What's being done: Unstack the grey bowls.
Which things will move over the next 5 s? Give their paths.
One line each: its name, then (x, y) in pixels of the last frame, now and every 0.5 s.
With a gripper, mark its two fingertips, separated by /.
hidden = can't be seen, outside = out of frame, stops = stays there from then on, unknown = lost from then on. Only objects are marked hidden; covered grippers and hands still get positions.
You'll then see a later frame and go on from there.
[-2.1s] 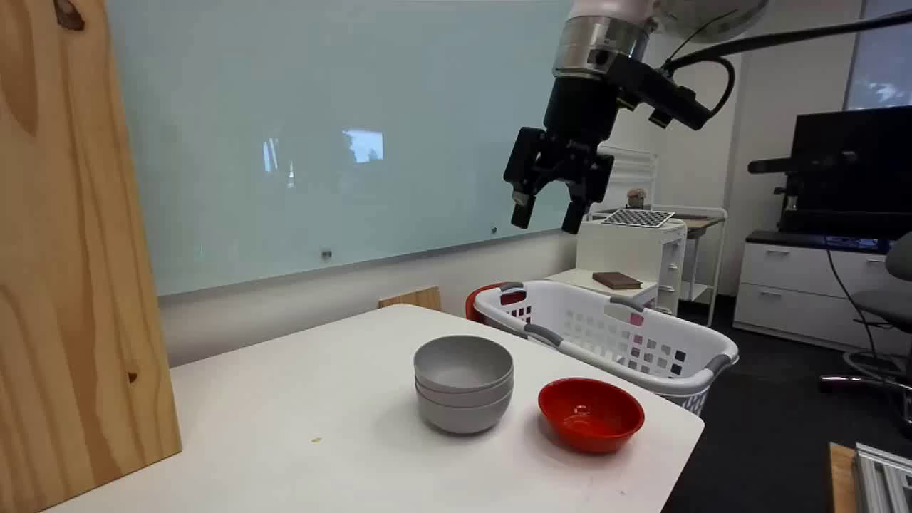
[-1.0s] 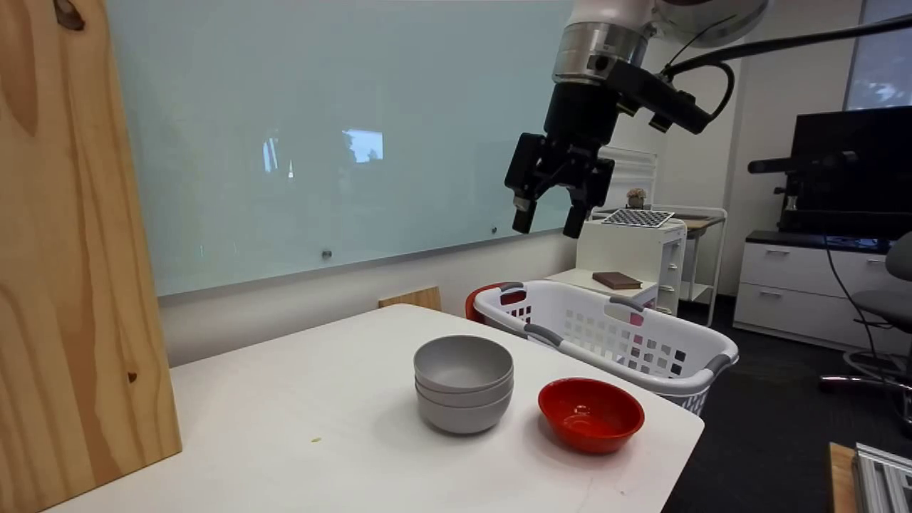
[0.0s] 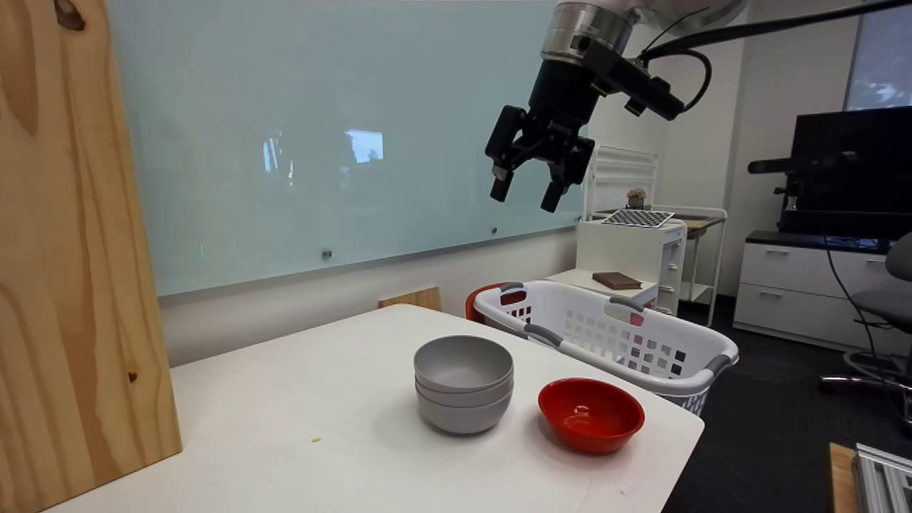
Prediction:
gripper: (545, 208)/(499, 198) (531, 206)/(485, 195) (518, 214)/(474, 205) (524, 251)/(482, 246) (537, 266)/(501, 267) (549, 256)/(523, 267) (525, 264)/(502, 273) (528, 298)/(507, 307) (512, 309)/(489, 317) (515, 320)/(495, 329) (515, 330)/(500, 340)

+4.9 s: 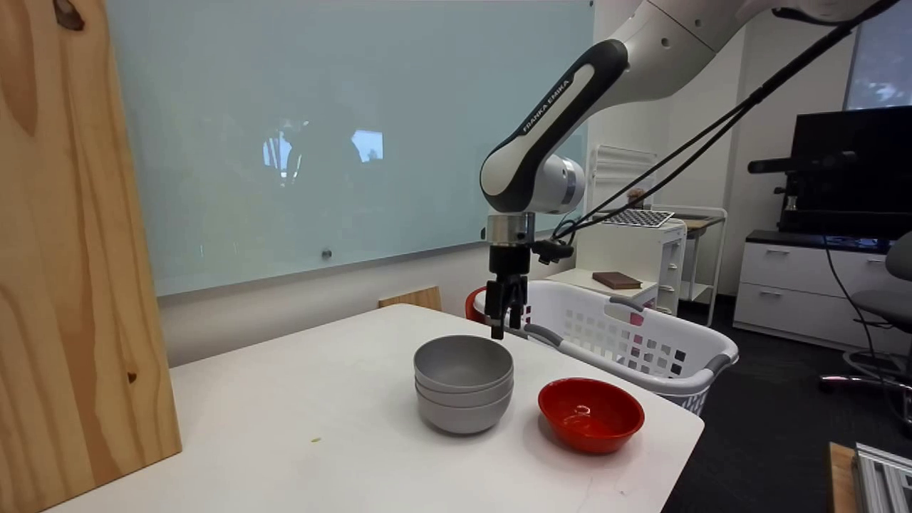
grey bowl: (463, 372) (463, 372) (463, 372) (464, 372) (470, 374) (477, 376) (480, 377) (474, 373) (468, 370) (457, 360) (439, 328)
grey bowl: (463, 385) (463, 385) (463, 385) (464, 385) (470, 387) (477, 390) (481, 392) (477, 391) stops
gripper: (515, 329)/(499, 339) (511, 338)/(503, 344) (508, 342)/(507, 342) (509, 339)/(504, 343) (506, 339)/(494, 347) (501, 348)/(498, 350) (502, 353)/(501, 353) (500, 351)/(500, 351) (490, 345)/(489, 345) (482, 338)/(481, 339) (468, 302)/(467, 302)

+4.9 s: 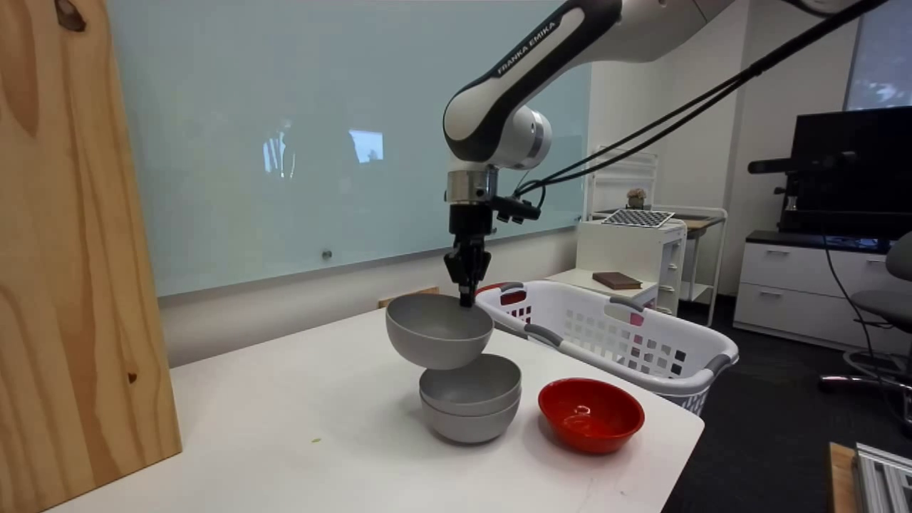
grey bowl: (439, 331) (436, 311) (433, 346) (429, 386) (429, 421) (441, 444) (441, 462) (447, 475) (457, 484) stops
gripper: (468, 306)/(467, 307) (470, 285)/(469, 285) (467, 296)/(465, 296) (463, 336)/(461, 337) (472, 372)/(470, 373) (483, 393)/(482, 394) (483, 411)/(482, 412) (487, 422)/(486, 423) (498, 433)/(497, 434) (505, 432)/(498, 438) (514, 418)/(488, 438)

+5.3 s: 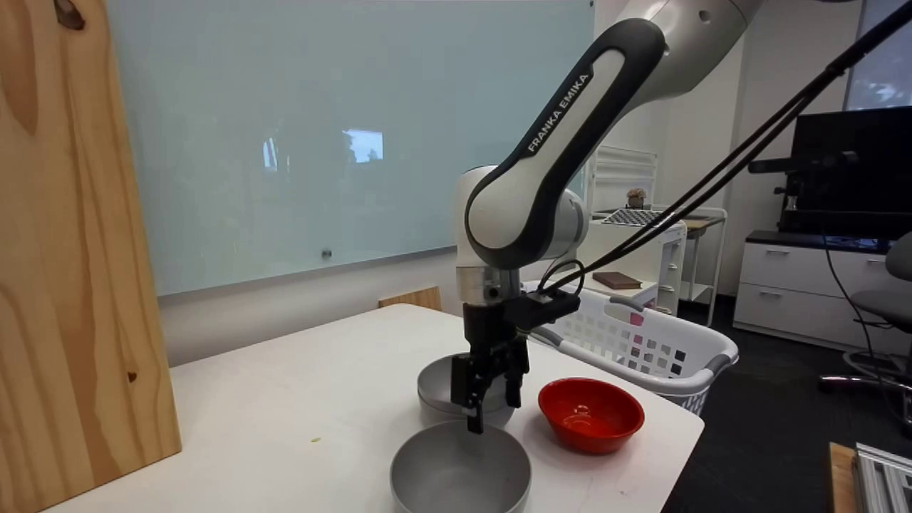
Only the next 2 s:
gripper: (512, 407)/(478, 431) (486, 377)/(447, 398) (476, 324)/(438, 343) (483, 296)/(445, 312) (485, 294)/(447, 310)

